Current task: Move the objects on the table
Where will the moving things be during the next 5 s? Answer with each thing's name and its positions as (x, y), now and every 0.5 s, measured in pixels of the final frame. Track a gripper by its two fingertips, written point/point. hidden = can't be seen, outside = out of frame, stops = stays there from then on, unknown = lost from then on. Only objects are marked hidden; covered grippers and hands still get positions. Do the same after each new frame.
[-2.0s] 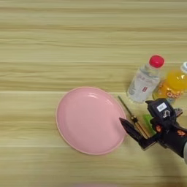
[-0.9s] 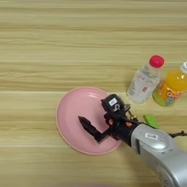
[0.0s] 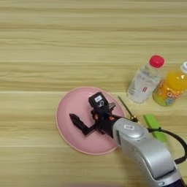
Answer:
pink plate: (91, 121) (93, 115) (92, 111) stops
black robot gripper: (69, 114)/(90, 99) (68, 107)/(89, 93) (67, 103)/(86, 90) (65, 102)/(85, 89) (65, 103)/(85, 89) (69, 86)/(93, 74) (84, 59)/(114, 49) (124, 50)/(159, 46) (141, 51)/(178, 50) (137, 59)/(170, 59) (129, 66)/(162, 66)

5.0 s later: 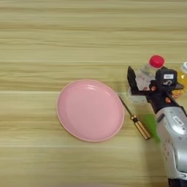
clear water bottle with red cap: (145, 81) (145, 81) (145, 81) (145, 81) (146, 81) (143, 73) (127, 73) (106, 84) (95, 92) stops
black robot gripper: (129, 66)/(162, 66) (130, 70)/(162, 70) (131, 72)/(161, 73) (132, 73)/(160, 76) (134, 73)/(157, 76) (130, 65)/(155, 69) (113, 66)/(140, 69) (92, 78)/(121, 78) (82, 87)/(109, 85) (78, 86)/(106, 79) (77, 87)/(105, 77)

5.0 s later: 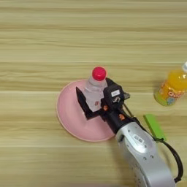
black robot gripper: (77, 87)/(105, 77) (77, 84)/(106, 74) (84, 74)/(114, 65) (92, 63)/(125, 53) (113, 54)/(148, 47) (141, 46)/(180, 43) (164, 45)/(186, 47) (169, 53)/(186, 56) (171, 63)/(186, 67) (168, 69)/(186, 73) (162, 74)/(186, 77)

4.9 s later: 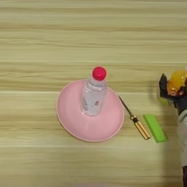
orange juice bottle with white cap: (176, 85) (171, 84) (150, 84) (147, 85) stops
black robot gripper: (163, 73)/(186, 77) (158, 75)/(182, 78) (135, 76)/(158, 79) (132, 77)/(156, 80) (128, 77)/(158, 80) (130, 74)/(163, 77) (131, 75)/(165, 77) (137, 87)/(169, 88) (142, 106)/(176, 105) (147, 116)/(181, 113) (151, 126)/(186, 123)

